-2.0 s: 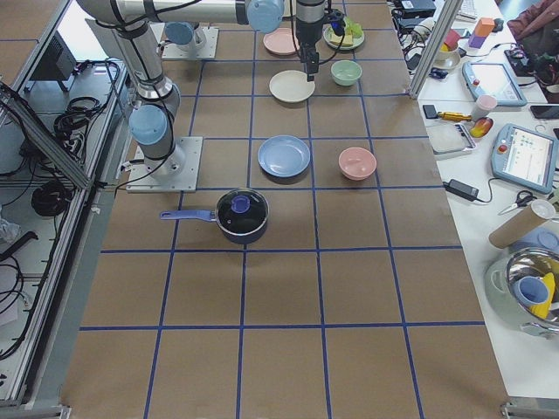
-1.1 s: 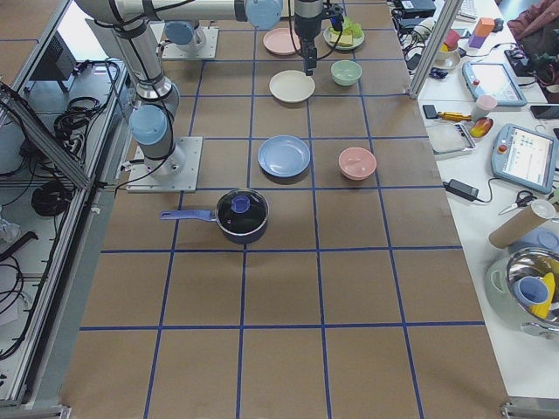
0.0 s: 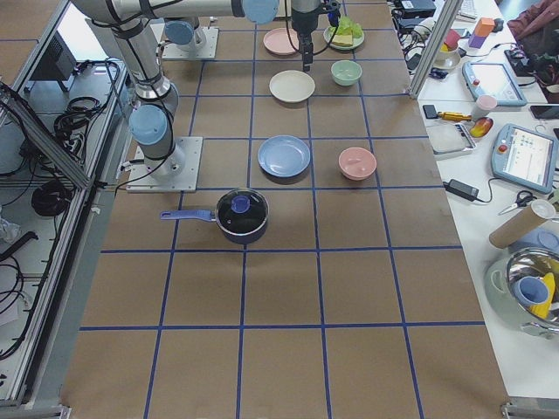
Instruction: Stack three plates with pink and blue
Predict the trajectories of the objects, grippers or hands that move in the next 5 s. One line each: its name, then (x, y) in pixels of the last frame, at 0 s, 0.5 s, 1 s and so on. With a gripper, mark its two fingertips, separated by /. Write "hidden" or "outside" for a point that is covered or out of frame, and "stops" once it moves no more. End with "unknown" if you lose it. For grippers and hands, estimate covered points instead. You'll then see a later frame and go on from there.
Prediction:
robot's left gripper: outside outside outside outside outside outside (284, 4)/(285, 14) (284, 29)/(283, 40) (283, 41)/(282, 52) (283, 47)/(283, 54) (286, 48)/(286, 49)
robot's right gripper: (302, 52)/(306, 70) (302, 53)/(306, 71) (303, 53)/(306, 71) (303, 54)/(307, 72) (303, 54)/(307, 72) (303, 54)/(307, 72) (303, 54)/(307, 72) (303, 55)/(307, 72) (303, 58)/(307, 76) (305, 76)/(310, 94) (305, 104)/(310, 122)

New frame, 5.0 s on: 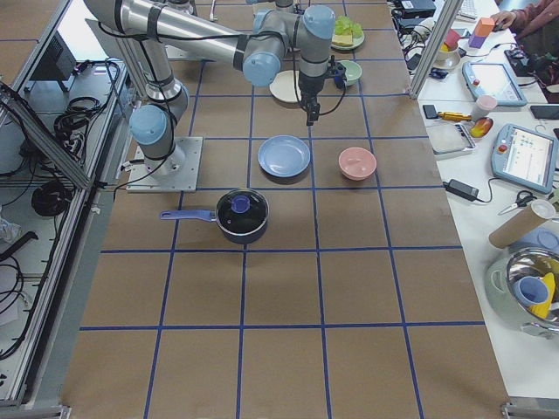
pink plate: hidden (295, 35) (297, 44) (298, 54) (294, 65) (290, 76) (291, 82) stops
robot's left gripper: (287, 48)/(287, 48) (292, 42)/(292, 43) (297, 44)/(297, 45) (297, 62)/(297, 63) (291, 81)/(291, 82) (288, 87)/(288, 88) (288, 87)/(288, 91) (298, 68)/(299, 81) (304, 32)/(306, 45) outside/(299, 8) outside
robot's right gripper: (305, 107)/(310, 125) (303, 133)/(308, 152) (305, 148)/(308, 166) (301, 157)/(304, 175) (295, 166)/(297, 182) (294, 172)/(295, 185) (294, 172)/(295, 184) (293, 172)/(294, 182) (294, 174)/(295, 179) stops

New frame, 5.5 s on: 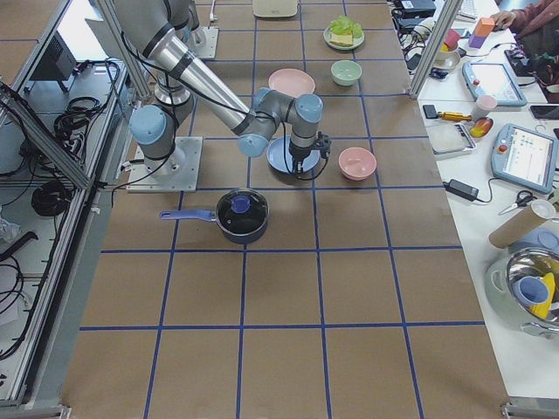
blue plate: (293, 155) (297, 142) (301, 127) (304, 107) (306, 87) (302, 76) (300, 77) (297, 77) (296, 78) stops
robot's right gripper: (295, 172)/(295, 173) (298, 161)/(299, 162) (302, 142)/(302, 143) (306, 116)/(306, 116) (303, 101)/(303, 102) (296, 89)/(296, 90) (293, 83)/(293, 84) (293, 86)/(293, 87) (293, 89)/(293, 90) (292, 91)/(292, 92) (290, 93)/(290, 94)

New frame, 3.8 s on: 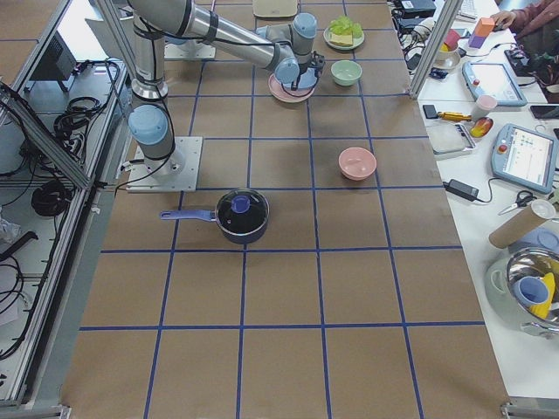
robot's right gripper: (293, 88)/(293, 89) (292, 90)/(292, 91) (291, 92)/(291, 93) (290, 93)/(290, 94) (290, 94)/(290, 95) (296, 93)/(295, 103) (309, 77)/(307, 94) (319, 71)/(321, 89) (320, 69)/(325, 86) (309, 62)/(314, 78) (299, 54)/(303, 70)

